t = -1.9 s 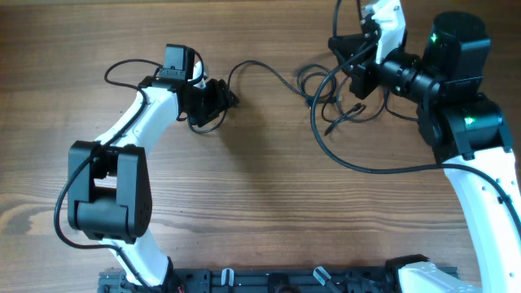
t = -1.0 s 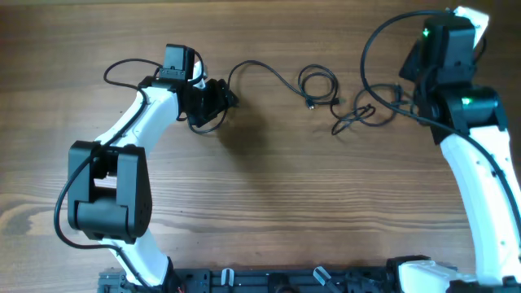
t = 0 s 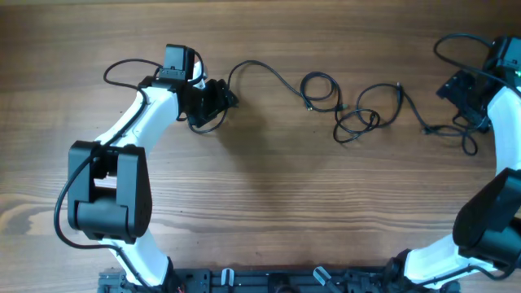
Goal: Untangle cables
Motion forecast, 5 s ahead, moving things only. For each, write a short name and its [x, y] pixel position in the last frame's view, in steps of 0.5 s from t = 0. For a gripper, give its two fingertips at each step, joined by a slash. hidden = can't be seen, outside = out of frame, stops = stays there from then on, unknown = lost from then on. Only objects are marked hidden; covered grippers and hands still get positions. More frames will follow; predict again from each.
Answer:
long black cable: [412, 116] [408, 116] [406, 116] [406, 116] [402, 117] [396, 119] [405, 117] [409, 120] [412, 126] [414, 130] [412, 135]
robot's left gripper: [217, 114]/[237, 100] [220, 114]/[240, 101] [220, 114]/[241, 101] [220, 114]/[242, 101] [220, 114]/[242, 101] [220, 114]/[242, 101] [220, 114]/[242, 101] [220, 114]/[242, 101] [220, 114]/[242, 101] [215, 117]/[238, 103] [211, 125]/[236, 110]
robot's right gripper: [444, 93]/[472, 116] [404, 91]/[430, 107] [390, 83]/[415, 95] [396, 92]/[419, 101] [395, 102]/[415, 108] [400, 112]/[408, 114] [459, 52]/[475, 58] [440, 51]/[478, 64] [401, 111]/[439, 123] [410, 95]/[450, 111] [429, 97]/[443, 138]

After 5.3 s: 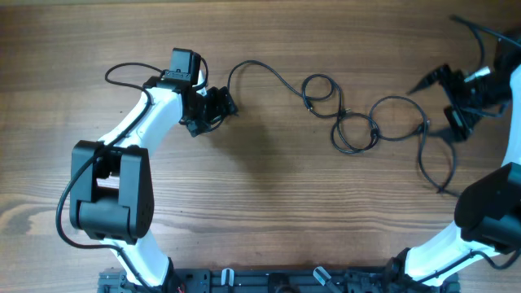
long black cable: [407, 143] [405, 150] [405, 153] [405, 153] [405, 152] [410, 148] [437, 128] [463, 107] [473, 101] stops
robot's right gripper: [408, 91]/[428, 129] [432, 114]/[460, 146] [450, 111]/[455, 115] [423, 111]/[440, 120] [424, 116]/[427, 117] [421, 125]/[423, 126] [464, 71]/[464, 71] outside [504, 42]/outside [444, 72]/[465, 87] [360, 111]/[377, 121]

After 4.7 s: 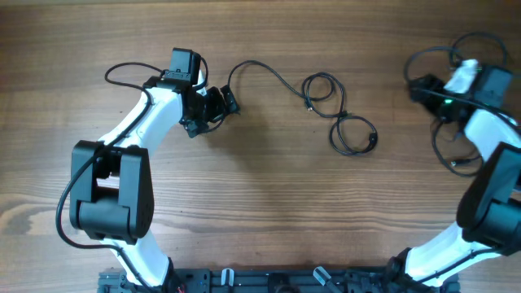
thin black cable: [340, 114] [338, 114] [332, 117] [328, 119] [327, 119] [327, 120] [327, 120] [327, 120] [327, 119] [321, 115] [303, 98]
robot's left gripper: [209, 125]/[238, 108] [209, 125]/[238, 108] [209, 125]/[238, 108] [204, 123]/[234, 107] [216, 116]/[216, 116] [207, 110]/[207, 110] [211, 111]/[212, 110] [220, 111]/[222, 110] [220, 111]/[222, 110] [218, 115]/[227, 111] [244, 113]/[252, 110]
robot's right gripper: [404, 87]/[422, 100] [335, 115]/[352, 126] [276, 136]/[296, 143] [266, 140]/[282, 143] [313, 135]/[313, 135] [279, 143]/[279, 143] [298, 136]/[311, 141] [306, 133]/[316, 137] [306, 133]/[316, 138] [307, 134]/[307, 134] [291, 92]/[292, 92]

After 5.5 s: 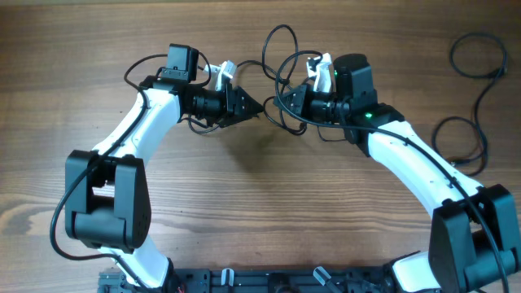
thin black cable: [284, 81] [282, 74] [282, 73] [282, 81] [281, 70] [278, 68] [290, 87] [306, 99] [327, 100] [404, 69] [429, 86]
robot's left gripper: [252, 115]/[261, 109] [251, 120]/[263, 104] [254, 119]/[264, 99] [256, 109]/[267, 86] [260, 102]/[263, 95] [257, 105]/[257, 105] [230, 113]/[231, 112] [226, 115]/[230, 111] [221, 123]/[247, 103] stops
robot's right gripper: [275, 101]/[275, 101] [271, 94]/[272, 94] [272, 93]/[272, 94] [273, 99]/[273, 99] [269, 88]/[269, 88] [272, 81]/[272, 81] [317, 88]/[318, 88] [326, 87]/[326, 87] [333, 100]/[333, 100] [406, 66]/[407, 66] [450, 84]/[451, 84]

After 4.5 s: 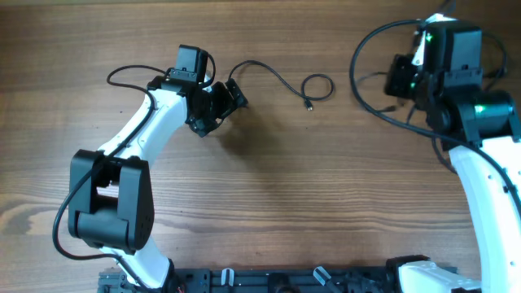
black cable with silver plug: [264, 94] [264, 94] [264, 94] [264, 94] [264, 94] [264, 94] [264, 94] [264, 94] [261, 93] [258, 94] [256, 103]
thin black cable: [404, 69] [429, 86] [455, 104] [471, 114] [478, 117] [490, 122] [496, 126] stops
long black cable: [471, 104] [471, 104] [471, 104] [471, 104] [473, 104] [480, 105] [485, 105] stops
robot's right gripper: [406, 66]/[407, 66] [450, 84]/[451, 84] [441, 102]/[478, 108] [414, 99]/[415, 99] [425, 128]/[425, 128] [472, 148]/[473, 148] [435, 120]/[441, 125] [361, 98]/[370, 104] [321, 85]/[331, 92] [313, 92]/[317, 94] [320, 110]/[320, 110]

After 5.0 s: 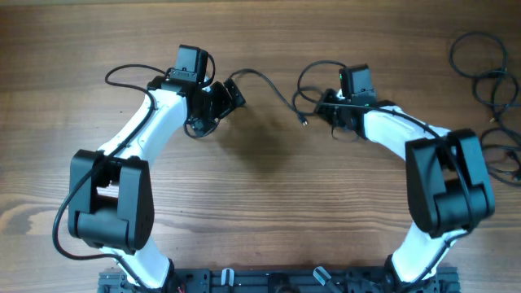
black cable with silver plug: [256, 103] [255, 117] [255, 120] [255, 118] [255, 117] [256, 117] [257, 116] [269, 111] [296, 101] [298, 100] [301, 99]
robot's left gripper: [215, 122]/[244, 101] [217, 112]/[242, 100] [217, 111]/[236, 111] [213, 114]/[231, 116] [221, 122]/[235, 125] [230, 124]/[234, 125] [231, 123]/[231, 123] [229, 111]/[229, 111] [208, 98]/[209, 98] [212, 99]/[213, 99] [205, 99]/[205, 99]
robot's right gripper: [320, 110]/[320, 110] [328, 134]/[329, 134] [327, 131]/[329, 132] [326, 130]/[329, 131] [323, 121]/[333, 126] [324, 121]/[336, 128] [323, 126]/[323, 126] [347, 125]/[348, 125] [410, 102]/[411, 102] [430, 102]/[430, 103] [452, 105]/[453, 105]

